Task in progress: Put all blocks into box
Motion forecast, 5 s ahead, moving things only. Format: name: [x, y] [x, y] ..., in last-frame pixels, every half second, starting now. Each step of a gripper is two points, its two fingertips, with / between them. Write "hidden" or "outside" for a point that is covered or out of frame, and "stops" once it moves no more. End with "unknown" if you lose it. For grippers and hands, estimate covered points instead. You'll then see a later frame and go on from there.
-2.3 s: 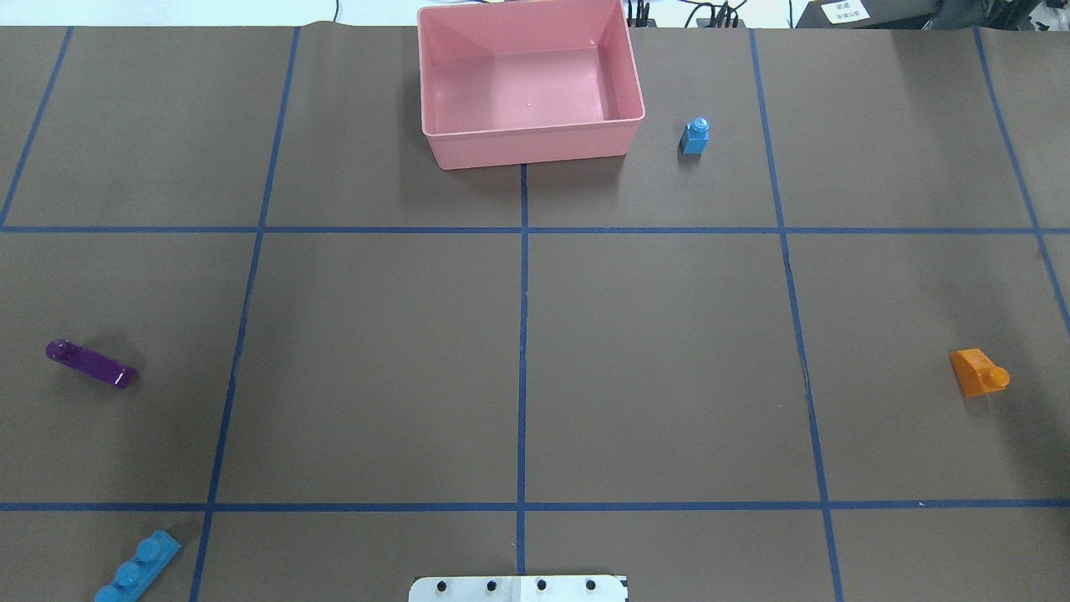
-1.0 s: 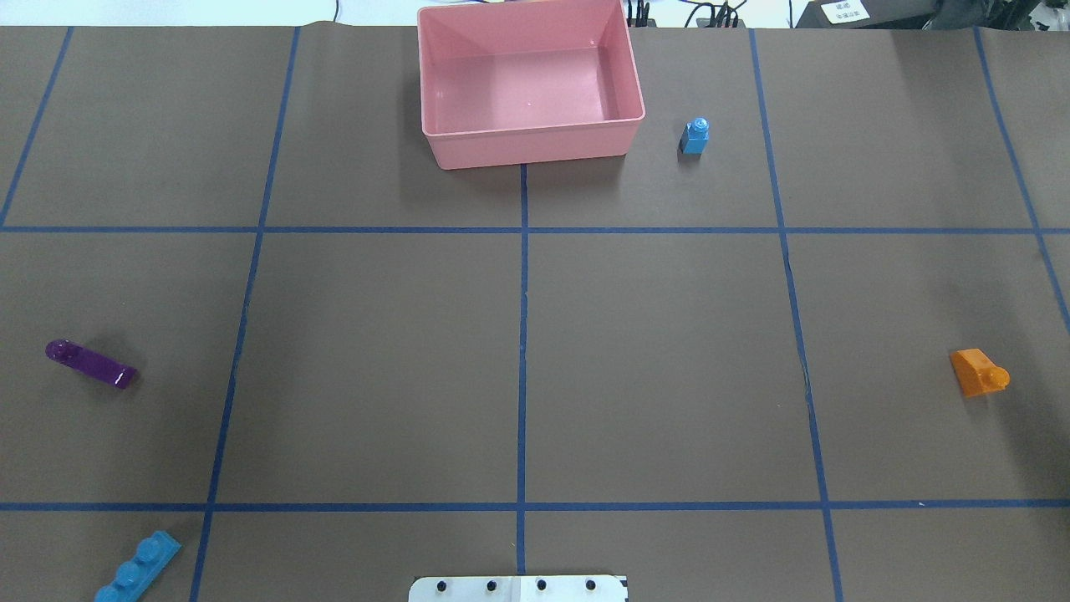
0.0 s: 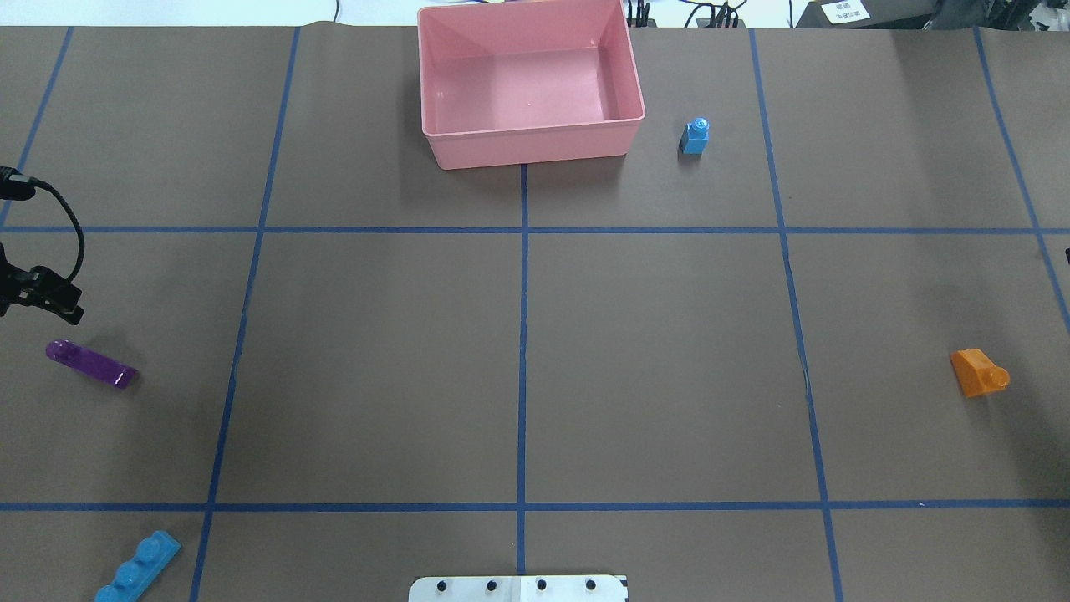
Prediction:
purple block: [90, 363] [90, 363] [89, 364] [77, 373] [128, 348] [195, 292] [273, 211] [376, 97] [446, 59] [466, 91] [482, 119]
orange block: [978, 373] [978, 373] [978, 373] [978, 373] [978, 373] [978, 373] [978, 373] [978, 373] [975, 371] [966, 365] [936, 334]
robot's left gripper: [11, 306]/[77, 316] [10, 358]/[84, 339] [32, 386]/[99, 355] [62, 380]/[116, 352] [111, 357]/[133, 344] [169, 322]/[191, 309] [264, 219]/[286, 205] [373, 95]/[395, 81] [443, 61]/[464, 47] [482, 96]/[502, 85] [470, 84]/[499, 68]
robot's right gripper: [1068, 261]/outside [1066, 263]/outside [1048, 266]/outside [1029, 271]/outside [1021, 273]/outside [978, 267]/[1038, 269] [959, 296]/[1019, 297] [951, 339]/[1009, 338] [944, 374]/[999, 370] [956, 385]/[977, 384] [931, 363]/[951, 362]

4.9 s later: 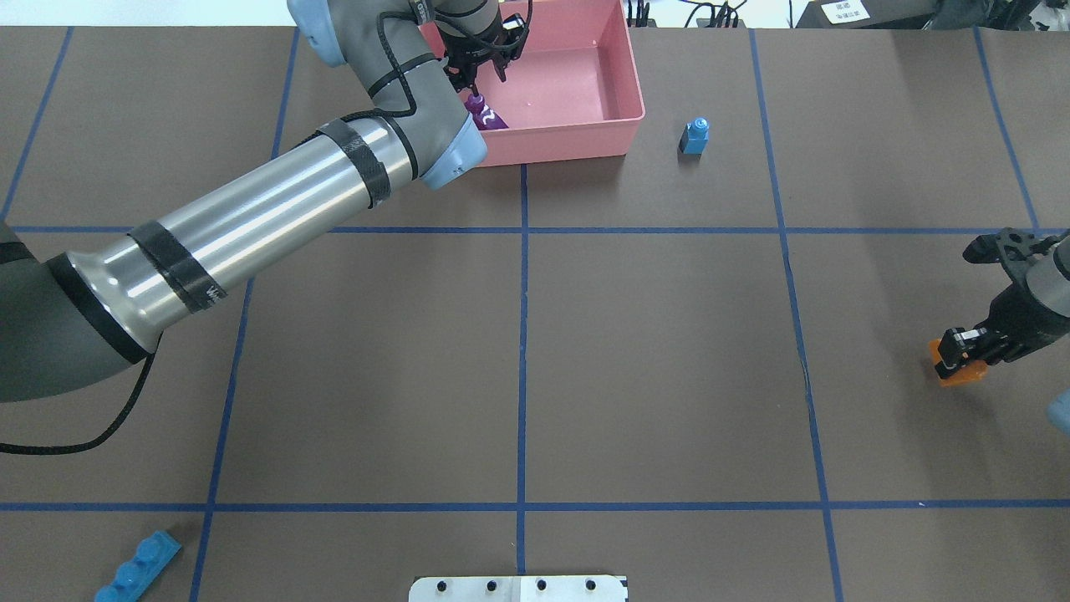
purple block: [483, 117] [474, 126] [466, 134] stops
orange block: [958, 360] [840, 217] [721, 82] [590, 28] [579, 55] [567, 82] [558, 102] stops
long blue block: [135, 570] [135, 570] [135, 570] [135, 570] [135, 570] [135, 570] [135, 570] [135, 570] [135, 570] [137, 558] [151, 510]
robot's left gripper: [475, 90]/[500, 77] [448, 64]/[504, 31] [364, 120]/[427, 93] [241, 202]/[311, 178] [147, 290]/[222, 285] [129, 406]/[195, 436] [139, 485]/[191, 531] [124, 533]/[167, 583] [117, 545]/[156, 589] [119, 552]/[149, 585] [147, 500]/[163, 513]
robot's right gripper: [938, 372]/[959, 371] [843, 236]/[864, 237] [703, 85]/[725, 90] [583, 34]/[605, 44] [531, 44]/[570, 60] [571, 35]/[630, 65] [669, 42]/[727, 71] [782, 76]/[839, 101] [934, 151]/[993, 169] outside outside

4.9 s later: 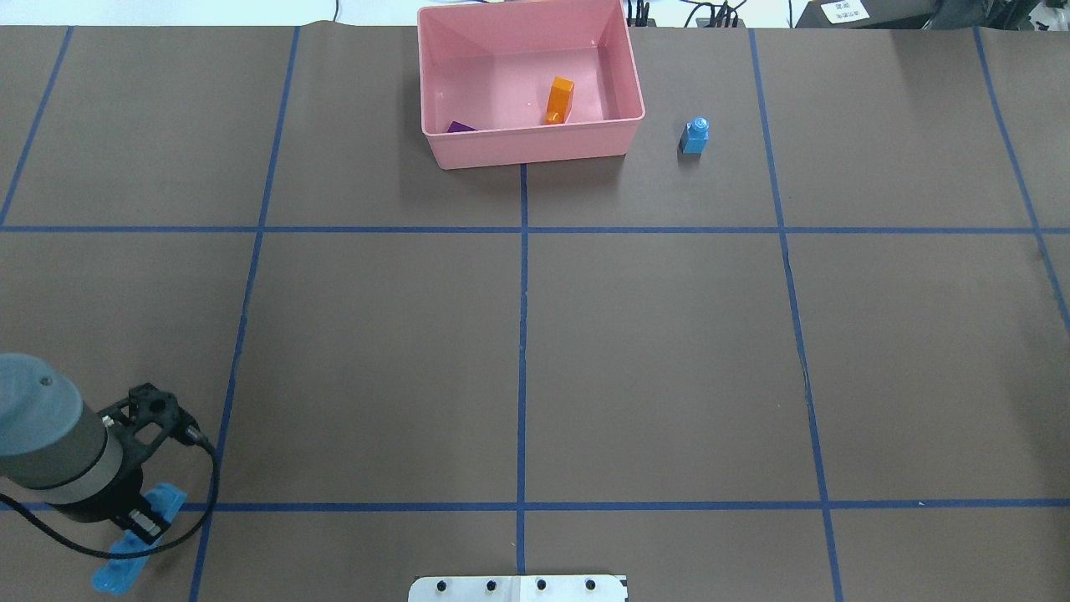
orange block: [558, 102] [558, 102] [558, 102] [558, 102] [558, 102] [559, 102] [560, 102] [560, 102] [561, 101] [568, 91] [573, 82]
long blue block: [139, 538] [211, 377] [302, 203] [391, 80] [437, 48] [482, 67] [515, 84] stops
green block: hidden hidden hidden hidden hidden hidden hidden hidden [645, 71] [581, 102] [528, 127]
robot's left gripper: [137, 522]/[153, 536] [201, 362]/[222, 369] [290, 176]/[313, 177] [373, 69]/[394, 66] [422, 33]/[441, 27] [452, 59]/[497, 48] [439, 68]/[501, 50] [268, 80]/[332, 75] [10, 66]/[79, 89] outside outside
robot's right gripper: outside outside outside outside outside outside outside [856, 90]/[876, 97] [630, 48]/[652, 57] [549, 54]/[576, 65] [606, 18]/[662, 39]

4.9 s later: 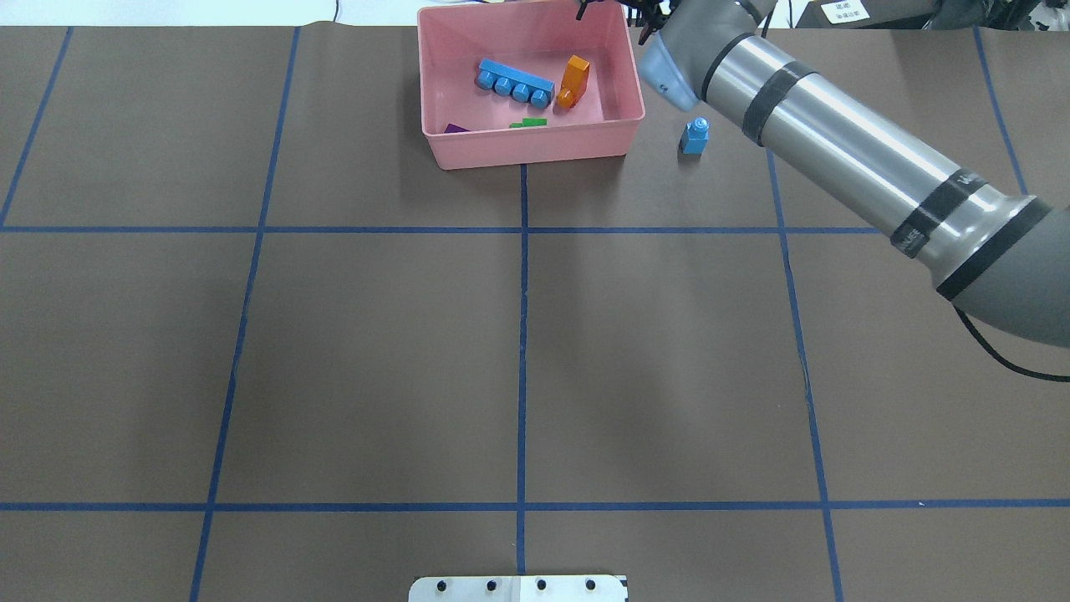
small blue block: [694, 137] [694, 137] [694, 137] [696, 127] [692, 84] [637, 56] [580, 110] [574, 115] [568, 120] stops
robot's right gripper: [584, 19]/[639, 42] [674, 66]/[728, 79] [672, 135]/[724, 141] [682, 144]/[714, 146] [682, 90]/[702, 92] [618, 47]/[640, 50] [576, 47]/[617, 56] [678, 39]/[738, 55] [932, 90]/[993, 99] outside outside

